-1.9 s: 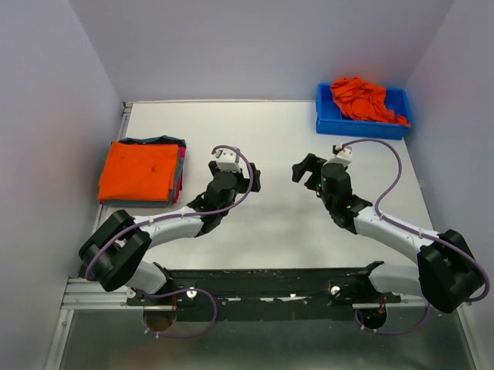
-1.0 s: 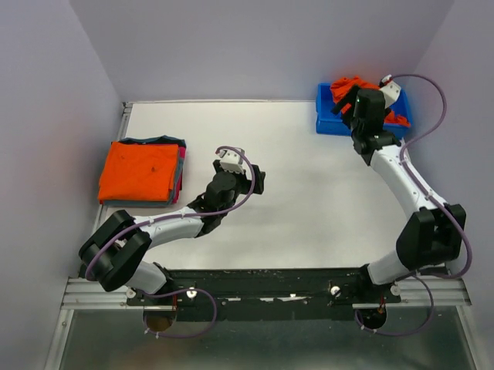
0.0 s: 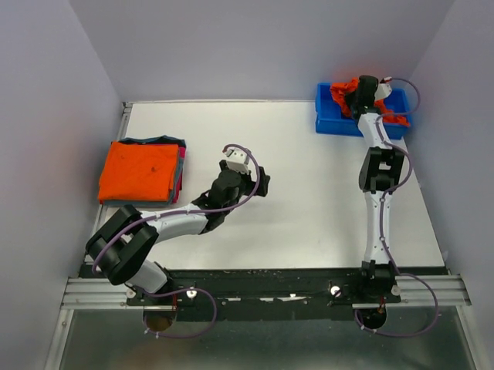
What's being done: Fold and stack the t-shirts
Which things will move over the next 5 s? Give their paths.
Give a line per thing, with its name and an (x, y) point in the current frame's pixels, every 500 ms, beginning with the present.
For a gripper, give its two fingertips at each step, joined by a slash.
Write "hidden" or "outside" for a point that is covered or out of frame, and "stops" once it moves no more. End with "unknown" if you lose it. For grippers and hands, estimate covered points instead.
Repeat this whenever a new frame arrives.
orange t-shirt: (364, 102) (360, 85) (317, 133) (300, 182) (298, 192) (298, 192) (299, 188) (297, 160) (261, 137) (261, 160) (275, 165)
robot's left gripper: (246, 171)/(269, 176) (246, 171)/(269, 175) (243, 168)/(267, 172) (231, 177)/(254, 179) (242, 209)/(263, 210) (254, 217)/(272, 217) (260, 213)/(260, 213) (205, 147)/(205, 147) (161, 111)/(161, 111) (147, 76)/(147, 76) (201, 105)/(225, 102)
robot's right gripper: (345, 96)/(346, 97) (355, 73)/(355, 73) (336, 75)/(340, 76) (323, 169)/(338, 173) (310, 185)/(326, 188) (297, 172)/(305, 171) (327, 155)/(327, 155) (373, 127)/(373, 127) (396, 115)/(396, 115) (406, 114)/(406, 114) (359, 120)/(373, 134)

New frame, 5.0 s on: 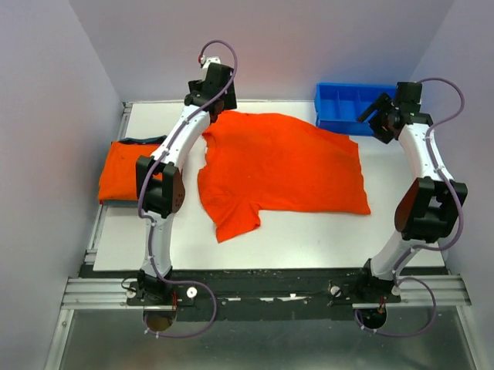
orange t-shirt: (275, 165) (273, 161) (273, 160) (273, 160) (273, 160) (273, 160) (275, 163) (279, 162) (279, 156) (278, 152) (279, 150)
robot's left gripper: (201, 105)/(224, 102) (185, 159)/(207, 151) (190, 204)/(210, 196) (205, 221)/(223, 215) (211, 226)/(224, 221) (226, 222)/(227, 222) (218, 219)/(218, 219) (224, 182)/(224, 182) (226, 140)/(226, 140) (230, 126)/(230, 126) (231, 122)/(231, 122)
robot's right gripper: (359, 120)/(373, 134) (367, 183)/(375, 193) (364, 200)/(369, 208) (362, 203)/(365, 207) (361, 207)/(361, 207) (363, 204)/(363, 204) (365, 205)/(365, 205) (363, 196)/(363, 196) (361, 174)/(361, 174) (360, 167)/(360, 167) (364, 162)/(364, 162)

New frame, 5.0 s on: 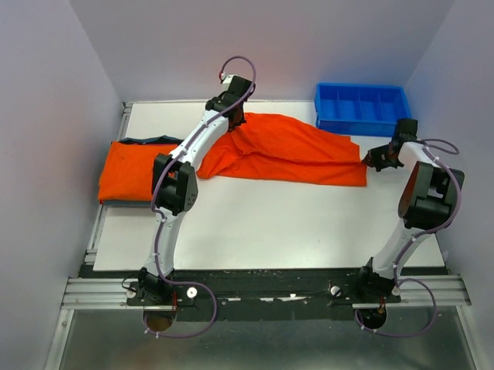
orange t-shirt: (279, 150) (279, 150) (279, 149) (279, 149) (283, 152) (287, 155) (287, 156) (287, 161) stops
robot's left gripper: (231, 122)/(231, 122) (234, 117)/(235, 117) (217, 121)/(239, 118) (204, 154)/(225, 145) (199, 176)/(218, 167) (198, 173)/(213, 165) (204, 168)/(204, 168) (190, 183)/(199, 177) (197, 180)/(209, 170) (205, 174)/(205, 174) (201, 170)/(201, 170)
robot's right gripper: (364, 162)/(364, 162) (362, 155)/(363, 159) (365, 171)/(369, 181) (363, 177)/(366, 185) (370, 187)/(370, 187) (373, 199)/(373, 199) (373, 199)/(373, 199) (377, 201)/(377, 201) stops

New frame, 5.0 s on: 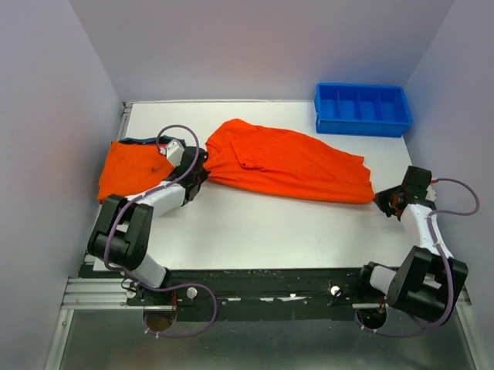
orange t-shirt: (286, 163) (286, 154) (278, 123) (289, 123) (285, 136) (274, 164) (270, 185) (270, 190) stops
robot's left gripper: (201, 171)/(201, 171) (199, 143)/(199, 143) (164, 64)/(164, 64) (192, 63)/(192, 63) (194, 120)/(194, 120) (194, 190)/(194, 190) (188, 211)/(188, 211) (180, 217)/(200, 204) (197, 165)/(217, 156) (207, 134)/(225, 126) (216, 126)/(232, 120)
robot's right gripper: (377, 200)/(377, 200) (389, 170)/(389, 170) (428, 120)/(428, 120) (404, 94)/(404, 94) (380, 138)/(380, 138) (365, 203)/(365, 203) (373, 220)/(373, 220) (370, 195)/(380, 208) (351, 185)/(358, 193) (348, 181)/(352, 187) (349, 177)/(349, 177)

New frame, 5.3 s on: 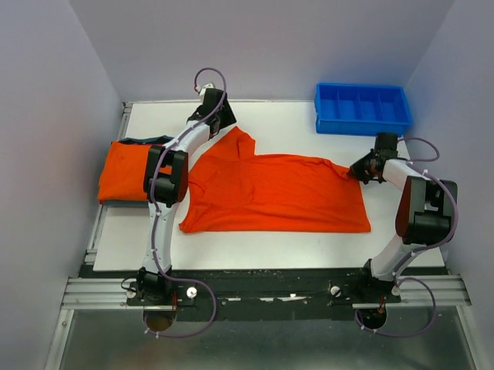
orange t-shirt: (269, 190) (269, 190) (270, 190) (271, 189) (270, 189) (270, 190) (270, 192) (272, 197) (273, 202) stops
robot's left gripper: (216, 125)/(230, 119) (222, 128)/(233, 123) (236, 126)/(237, 125) (230, 127)/(230, 127) (229, 121)/(229, 121) (230, 128)/(230, 128) (227, 130)/(227, 130) (217, 146)/(217, 146) (207, 163)/(207, 163) (207, 191)/(207, 191) (207, 206)/(207, 206)
robot's right gripper: (349, 173)/(349, 173) (351, 162)/(351, 162) (351, 161)/(351, 161) (356, 149)/(356, 149) (356, 153)/(356, 153) (358, 164)/(358, 164) (361, 167)/(361, 167) (365, 173)/(365, 173) (365, 184)/(365, 184) (365, 192)/(365, 192) (364, 194)/(364, 194)

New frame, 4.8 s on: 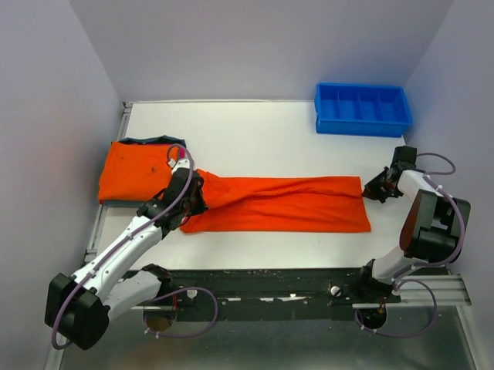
robot's left gripper: (205, 203)/(205, 203) (208, 221)/(208, 221) (202, 217)/(202, 217) (201, 186)/(201, 186) (199, 197)/(199, 197) (211, 227)/(211, 227) (190, 194)/(204, 187) (204, 179)/(210, 176) (196, 187)/(201, 184) (194, 186)/(199, 184) (190, 186)/(200, 181)
robot's right gripper: (364, 195)/(364, 195) (365, 197)/(365, 197) (366, 197)/(366, 197) (369, 190)/(369, 190) (364, 191)/(370, 199) (326, 175)/(334, 181) (242, 179)/(249, 180) (226, 186)/(231, 186) (229, 201)/(234, 201) (240, 207)/(243, 206) (247, 203)/(251, 202)

